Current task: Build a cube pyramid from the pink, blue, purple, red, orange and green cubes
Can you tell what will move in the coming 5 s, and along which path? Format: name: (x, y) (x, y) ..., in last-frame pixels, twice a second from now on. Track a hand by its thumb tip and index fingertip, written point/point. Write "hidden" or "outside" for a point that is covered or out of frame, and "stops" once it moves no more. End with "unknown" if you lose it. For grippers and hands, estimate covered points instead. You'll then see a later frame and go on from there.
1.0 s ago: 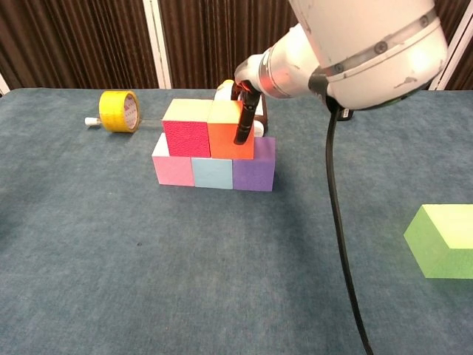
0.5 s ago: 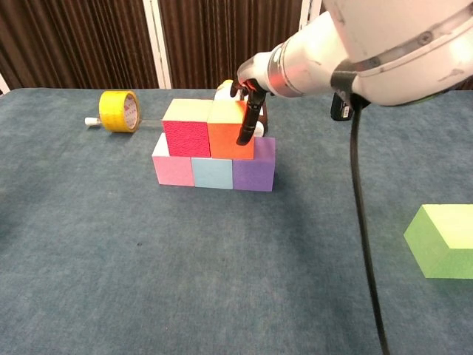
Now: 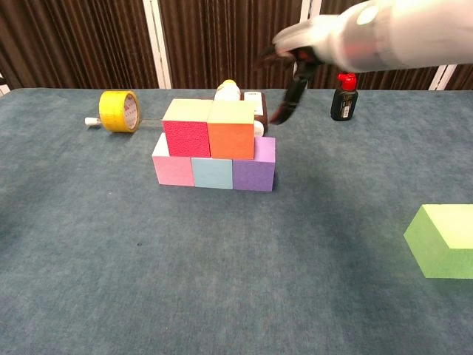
green foam cube: (452, 241) (452, 241) (452, 241) (452, 242) (429, 197) (334, 99) (237, 75) (212, 80) (206, 84) (206, 88) (205, 88)
right robot hand: (273, 122)/(256, 64) (406, 121)/(373, 55) (454, 221)/(431, 146) (472, 260)/(438, 181) (448, 213)/(405, 139) (350, 109)/(321, 53) (245, 81)/(235, 37) (218, 84)/(212, 45) (212, 89)/(208, 50) (211, 94)/(208, 54) (209, 93)/(208, 54)

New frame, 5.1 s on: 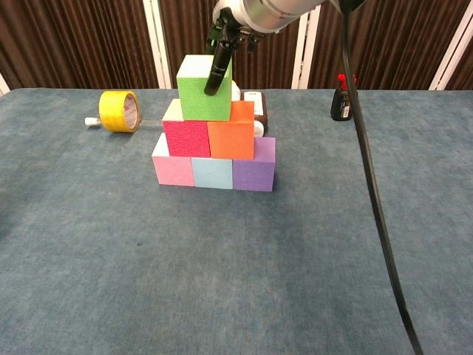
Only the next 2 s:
right robot hand: (209, 92)/(208, 54) (207, 95)/(208, 56) (213, 91)/(214, 49) (246, 63)/(247, 15) (353, 56)/(369, 1)

